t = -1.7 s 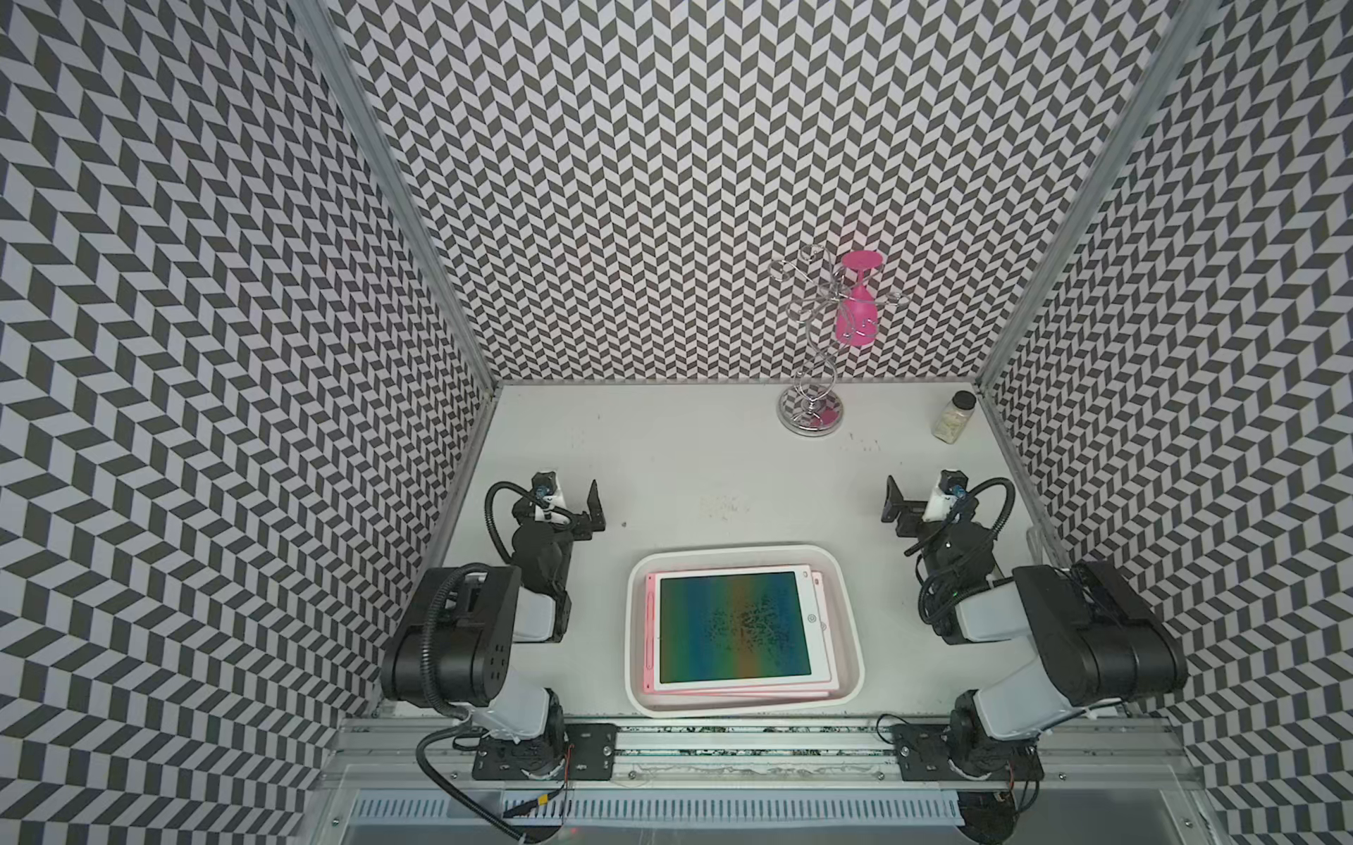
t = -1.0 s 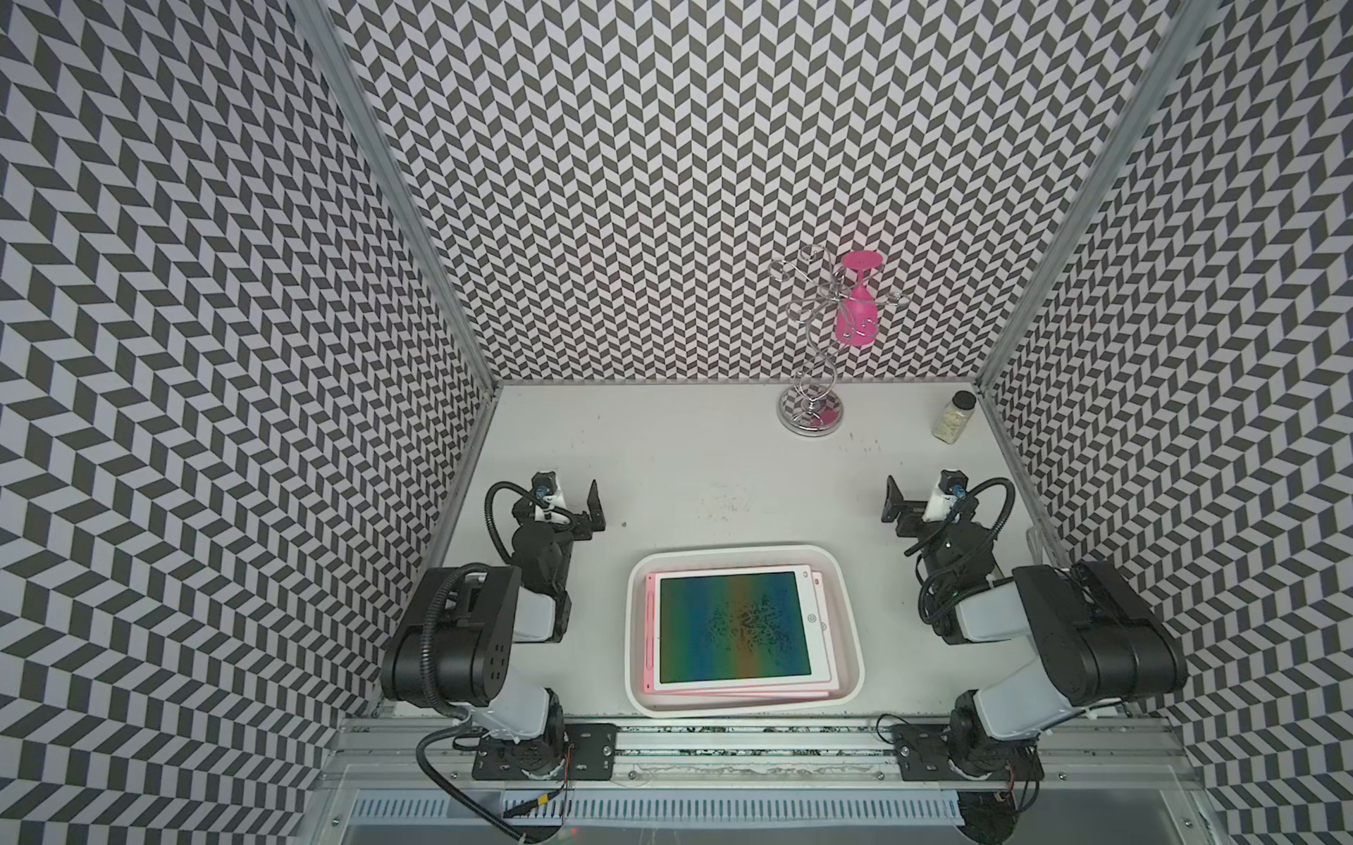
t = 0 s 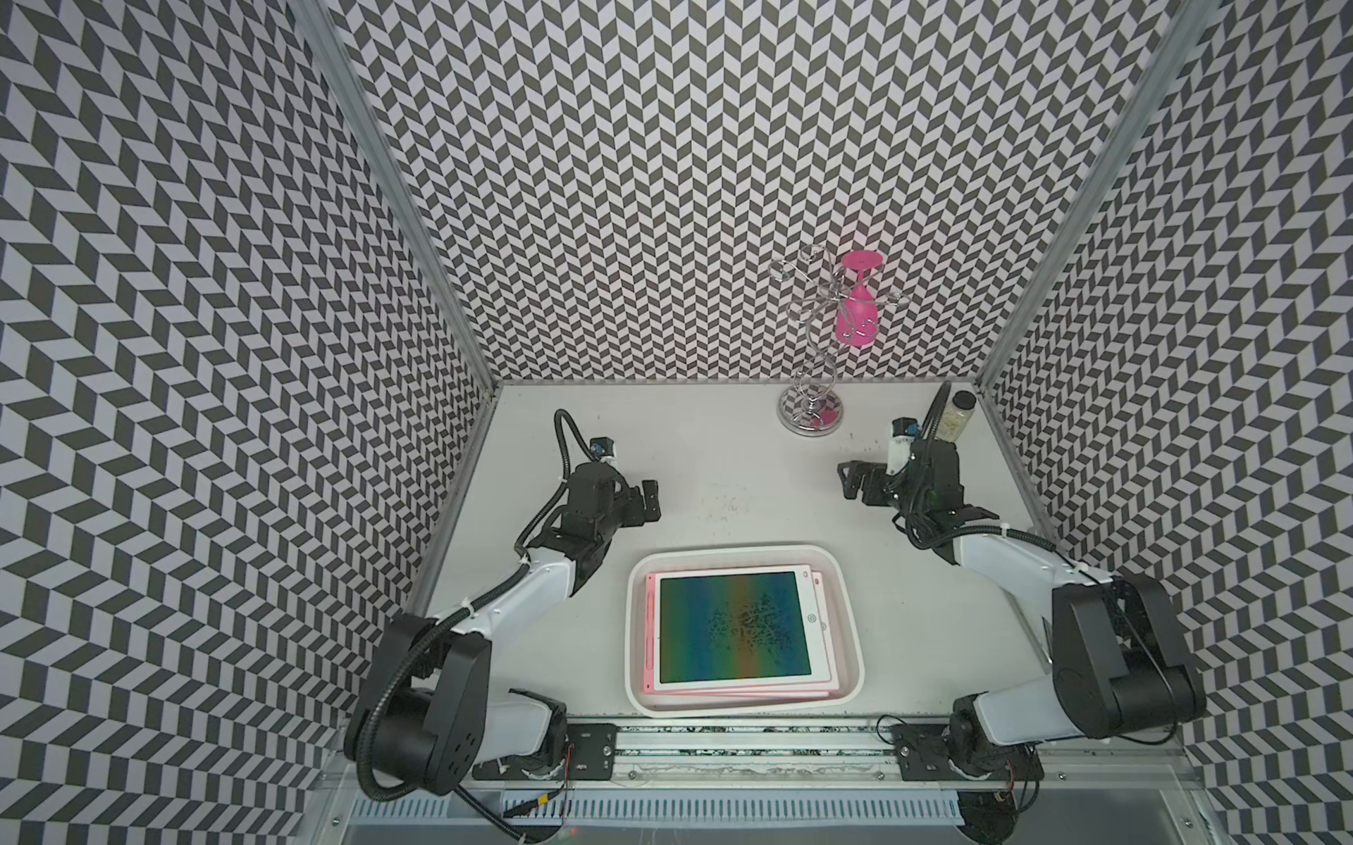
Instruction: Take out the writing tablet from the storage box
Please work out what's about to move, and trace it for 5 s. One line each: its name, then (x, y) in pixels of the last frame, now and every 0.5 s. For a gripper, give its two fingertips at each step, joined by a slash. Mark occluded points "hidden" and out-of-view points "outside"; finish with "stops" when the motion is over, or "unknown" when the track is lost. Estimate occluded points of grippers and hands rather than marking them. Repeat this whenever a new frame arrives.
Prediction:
rainbow-screen writing tablet: (738, 627) (738, 627) (738, 627) (738, 627) (747, 557) (749, 539) (750, 535) (756, 530) (770, 526) (816, 526) (855, 529)
white storage box: (744, 627) (744, 627) (744, 626) (744, 625) (748, 562) (750, 545) (753, 540) (762, 534) (779, 528) (827, 529) (864, 533)
black-screen writing tablet: (742, 632) (742, 632) (742, 632) (742, 632) (749, 563) (753, 546) (755, 541) (763, 537) (778, 534) (824, 536) (860, 540)
robot's left gripper: (604, 488)/(653, 484) (630, 534)/(676, 531) (642, 553)/(691, 556) (639, 555)/(688, 564) (669, 478)/(714, 487) (671, 416)/(720, 422) (618, 536)/(669, 530) (639, 558)/(682, 551) (664, 535)/(706, 530) (718, 499)/(757, 499) (782, 479)/(820, 481)
robot's right gripper: (838, 467)/(882, 470) (835, 500)/(877, 504) (833, 505)/(875, 510) (834, 504)/(876, 508) (833, 506)/(875, 512) (834, 505)/(877, 511) (816, 492)/(861, 493) (810, 498)/(856, 495) (818, 501)/(858, 500) (866, 515)/(904, 523) (888, 518)/(933, 533)

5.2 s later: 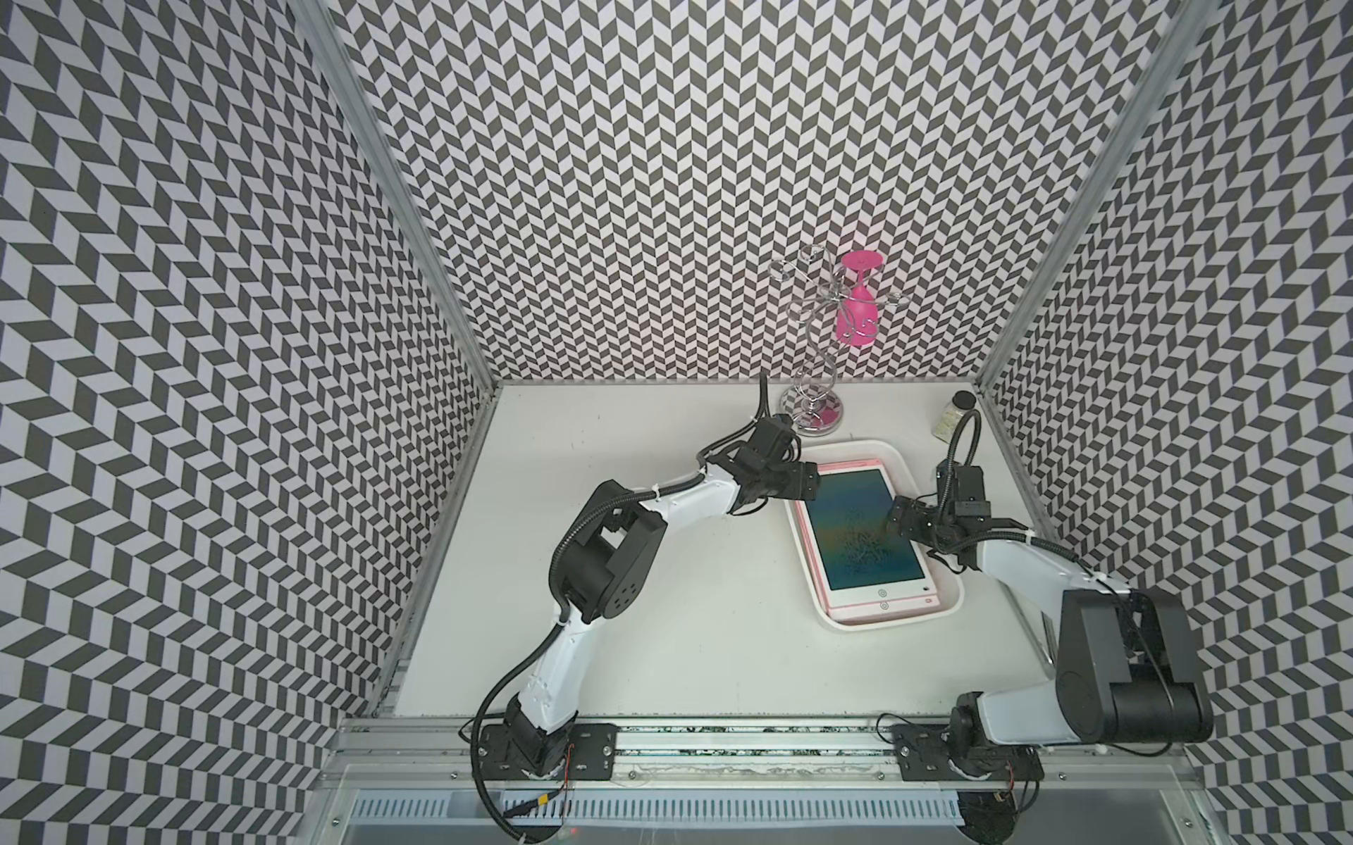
robot's left gripper: (781, 478)/(820, 481) (763, 518)/(800, 522) (797, 530)/(813, 532) (817, 518)/(831, 519) (817, 518)/(824, 518) (817, 517)/(821, 517) stops

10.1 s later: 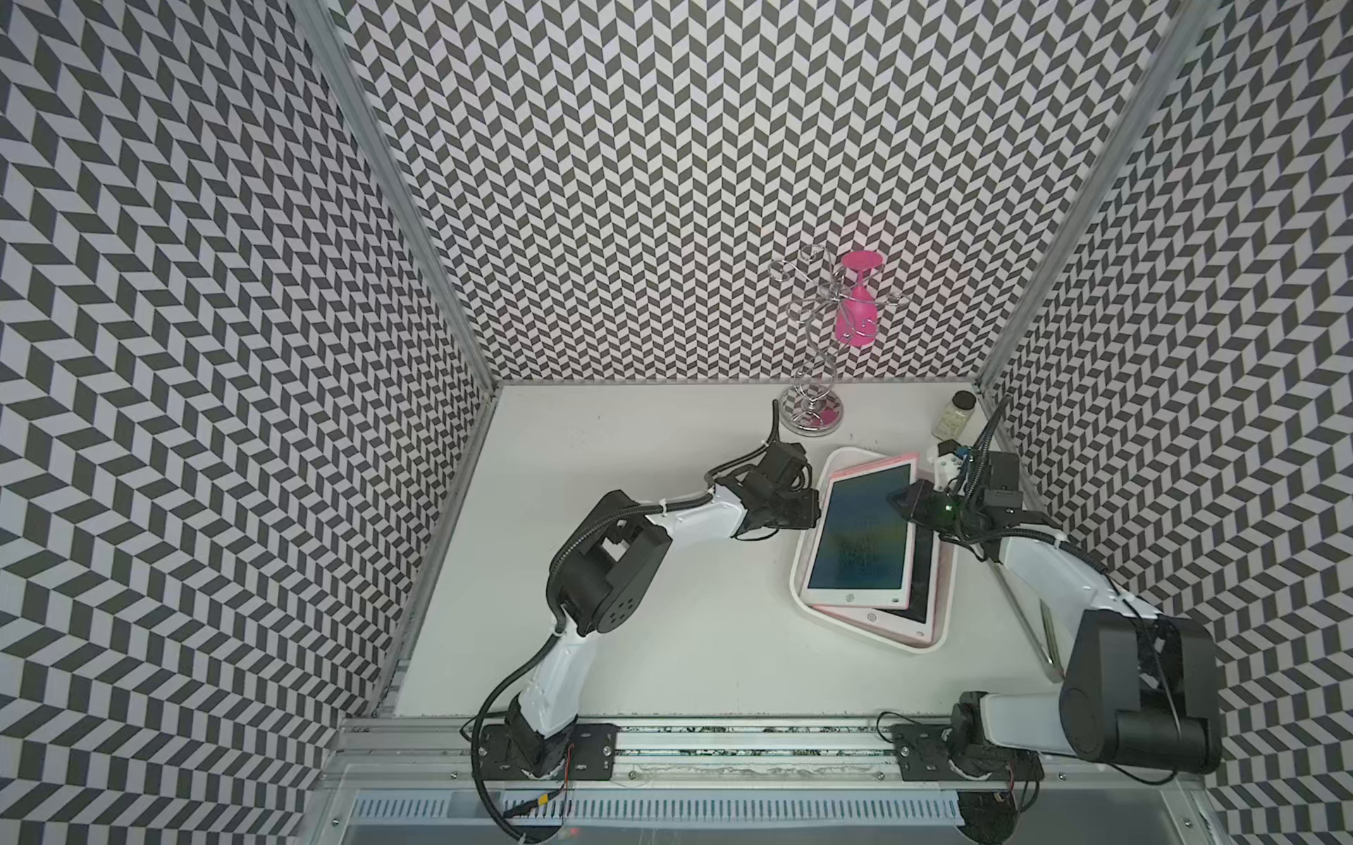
rainbow-screen writing tablet: (863, 532) (868, 529) (874, 524) (882, 520) (888, 500) (887, 485) (867, 471) (837, 467) (832, 467) (820, 471) (824, 475)
robot's left gripper: (817, 513)/(819, 513) (806, 514)/(809, 514) (818, 511)/(825, 509) (821, 485)/(833, 483) (788, 468)/(800, 465) (775, 480)/(786, 477) (745, 466)/(758, 462) (755, 475)/(766, 473) (764, 481)/(774, 479) (779, 480)/(787, 478) (784, 479)/(784, 479)
robot's right gripper: (890, 497)/(893, 499) (889, 492)/(890, 492) (897, 484)/(898, 485) (902, 480)/(903, 481) (909, 459)/(910, 460) (909, 446)/(910, 447) (891, 431)/(892, 432) (862, 429)/(862, 430) (856, 428)/(856, 428) (845, 432)/(845, 432) (846, 434)/(848, 439)

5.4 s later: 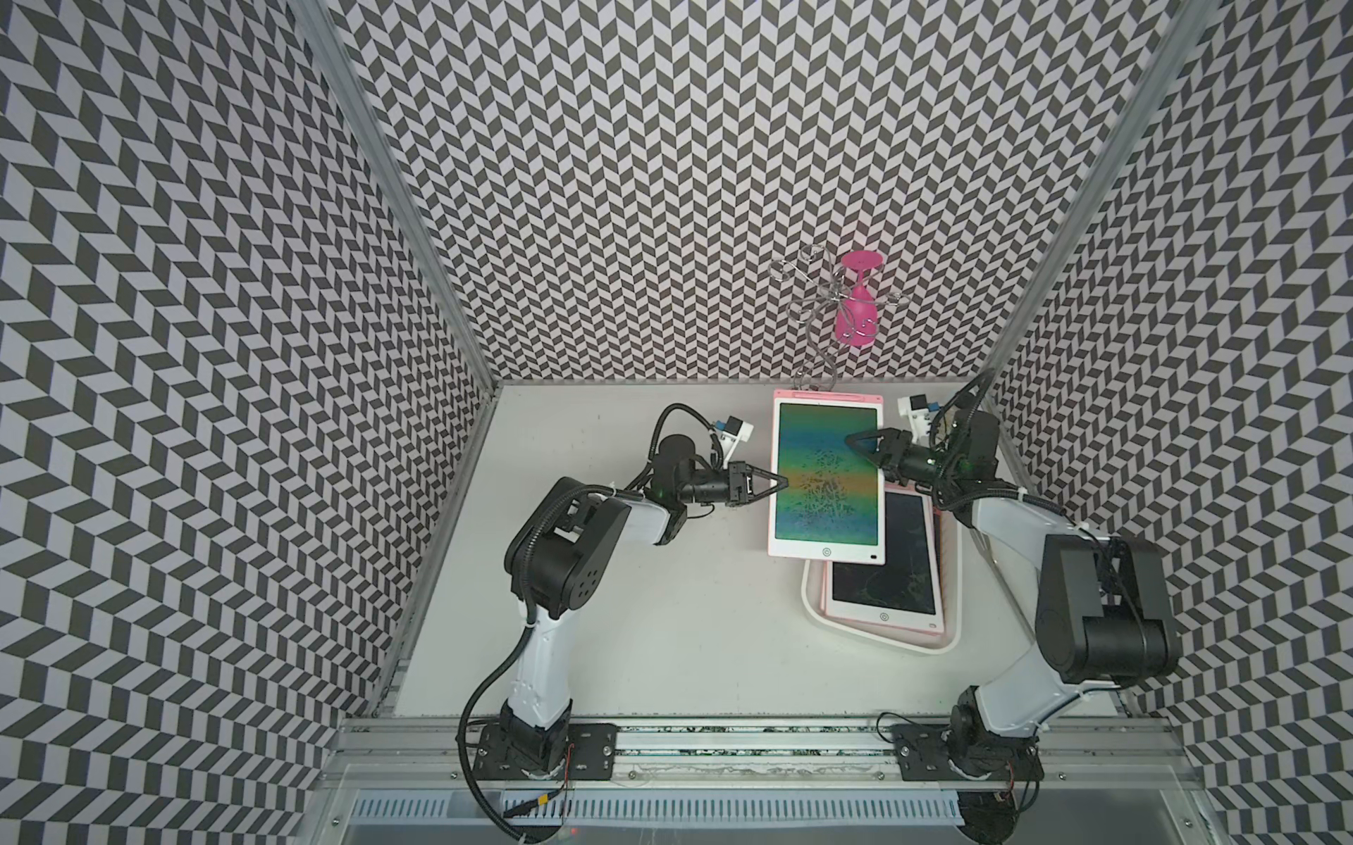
rainbow-screen writing tablet: (827, 477) (824, 483) (822, 488) (819, 477) (815, 467) (809, 468) (803, 473) stops
robot's left gripper: (787, 483)/(787, 483) (788, 487)/(788, 487) (784, 488)/(784, 488) (780, 478)/(780, 478) (777, 469)/(777, 469) (771, 473)/(772, 473) (768, 484)/(768, 483) (770, 487)/(770, 487) (778, 491)/(778, 491) (780, 495)/(780, 495) (757, 507)/(759, 500)
robot's right gripper: (847, 439)/(851, 448) (856, 448)/(863, 459) (856, 459)/(865, 470) (865, 485)/(878, 495) (870, 523)/(881, 534) (870, 548)/(878, 559) (870, 549)/(874, 560) (850, 550)/(852, 561) (846, 520)/(847, 529) (844, 505)/(845, 509) (837, 501)/(837, 502)

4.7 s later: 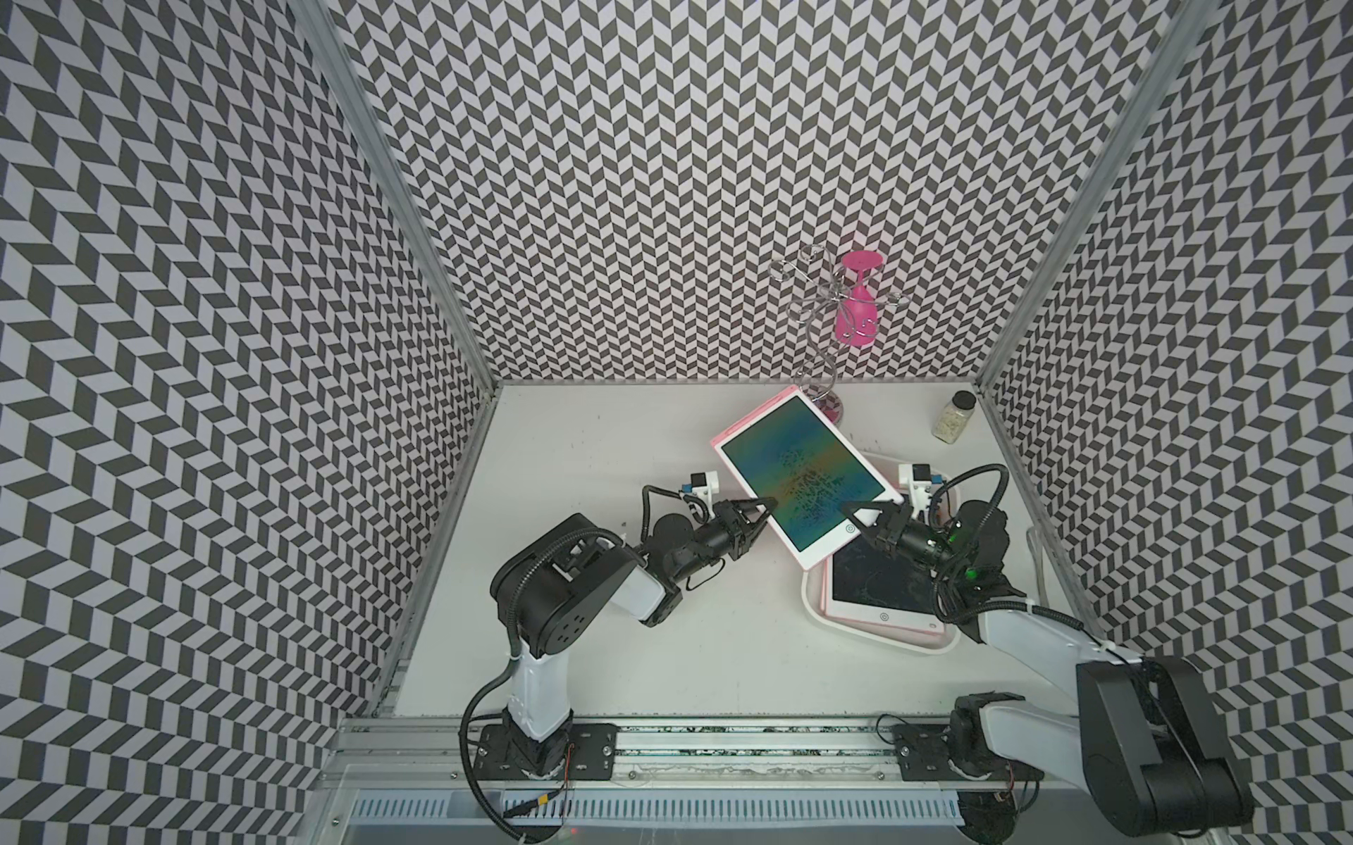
rainbow-screen writing tablet: (805, 475) (795, 477) (786, 479) (780, 475) (772, 482) (759, 482) (753, 477) (750, 475) (744, 473) (722, 453) (712, 437)
robot's left gripper: (776, 506)/(777, 502) (728, 503)/(731, 496) (662, 453)/(674, 446) (666, 438)/(682, 434) (678, 441)/(693, 440) (685, 445)/(699, 445) (690, 446)/(694, 446) (692, 448)/(692, 448) (683, 447)/(683, 447) (664, 446)/(664, 445) (638, 443)/(638, 442)
robot's right gripper: (841, 505)/(842, 506) (835, 501)/(835, 502) (828, 495)/(829, 496) (826, 491)/(826, 492) (817, 496)/(817, 497) (804, 495)/(804, 496) (799, 487)/(799, 488) (798, 476)/(799, 482) (818, 462)/(822, 472) (827, 485)/(832, 494) (783, 505)/(786, 512)

